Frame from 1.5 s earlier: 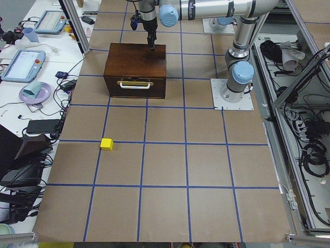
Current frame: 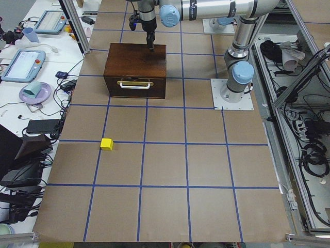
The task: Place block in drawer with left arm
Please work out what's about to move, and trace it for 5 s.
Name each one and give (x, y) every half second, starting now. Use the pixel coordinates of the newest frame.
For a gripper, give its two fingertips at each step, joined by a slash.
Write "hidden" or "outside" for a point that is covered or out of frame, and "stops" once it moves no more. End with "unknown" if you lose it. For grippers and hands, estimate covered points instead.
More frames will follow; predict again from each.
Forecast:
robot's left gripper: (153, 51)/(154, 41) (147, 58)/(147, 47) (138, 75)/(140, 62) (129, 89)/(132, 75) (127, 96)/(131, 81) (129, 98)/(133, 84) (130, 99)/(134, 85) (132, 100)/(135, 86) (133, 101)/(135, 87) stops

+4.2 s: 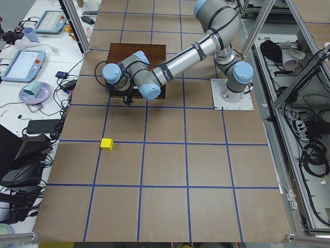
wooden drawer with white handle: (136, 74) (136, 75) (135, 76) (135, 79) (135, 81) (135, 83) (135, 85) (134, 87) (134, 89) (134, 92) (134, 93)
robot's left gripper: (133, 101)/(135, 87) (132, 102)/(135, 88) (130, 103)/(134, 89) (130, 108)/(134, 94) (128, 111)/(132, 97) (127, 111)/(131, 97) (125, 113)/(130, 98) (123, 115)/(128, 100) (122, 118)/(127, 104) (121, 121)/(127, 107) (120, 123)/(126, 109)

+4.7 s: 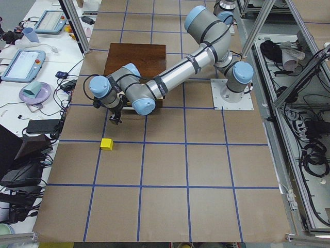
yellow block: (107, 144) (107, 144) (107, 144) (107, 144) (107, 144) (107, 144) (107, 140) (106, 134) (108, 124) (114, 98) (120, 80)
robot's left gripper: (121, 122)/(127, 108) (119, 123)/(125, 108) (111, 131)/(116, 116) (105, 145)/(109, 130) (103, 152)/(106, 137) (104, 153)/(107, 138) (105, 152)/(108, 139) (104, 148)/(106, 139) (106, 127)/(108, 118) (111, 98)/(113, 89) (118, 85)/(119, 77)

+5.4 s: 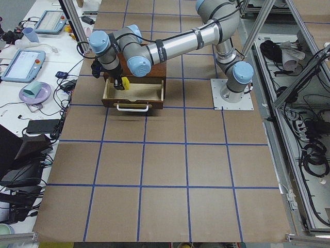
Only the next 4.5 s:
yellow block: (124, 83) (127, 87) (129, 90) stops
robot's left gripper: (124, 90)/(124, 82) (127, 94)/(127, 87) (130, 96)/(130, 88) (129, 97)/(130, 85) (127, 90)/(128, 76) (131, 72)/(132, 60) (135, 58)/(135, 47) (137, 56)/(137, 44) (142, 52)/(143, 41) (149, 50)/(150, 39)

